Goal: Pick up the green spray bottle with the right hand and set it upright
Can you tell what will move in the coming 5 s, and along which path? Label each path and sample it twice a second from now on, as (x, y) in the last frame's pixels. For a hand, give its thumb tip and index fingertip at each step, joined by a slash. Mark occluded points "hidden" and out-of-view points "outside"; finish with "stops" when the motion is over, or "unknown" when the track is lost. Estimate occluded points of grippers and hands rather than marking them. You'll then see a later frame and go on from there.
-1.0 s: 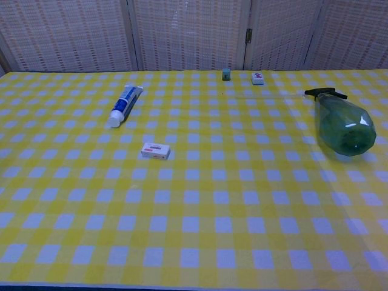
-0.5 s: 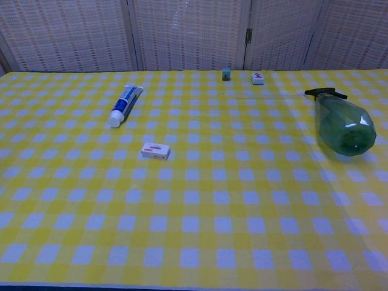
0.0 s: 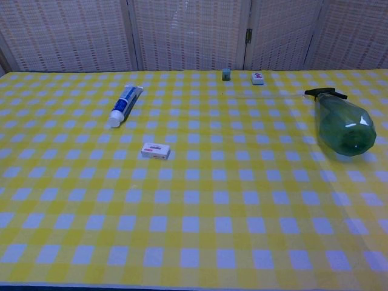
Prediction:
green spray bottle: (343, 123) (343, 123) (343, 123) (349, 122) (362, 115) (371, 106) (370, 110) (370, 110) (370, 110) (370, 110) (366, 104)
right robot hand: outside outside (317, 106)/(294, 75) (323, 129)/(297, 97) (346, 149)/(317, 116) outside outside outside (374, 101)/(367, 75) (362, 115)/(355, 89) (353, 110)/(352, 89)

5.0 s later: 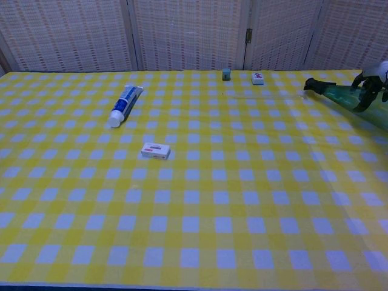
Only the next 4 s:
green spray bottle: (366, 104) (355, 73) (338, 52) (323, 87) (322, 105) (346, 110) (368, 128) (365, 120) (367, 122)
right robot hand: (353, 110)/(352, 89) (333, 70)/(343, 42) (330, 41)/(324, 24) (315, 85)/(306, 66) (316, 110)/(304, 87) (345, 123)/(327, 96) (384, 133)/(367, 83) outside outside

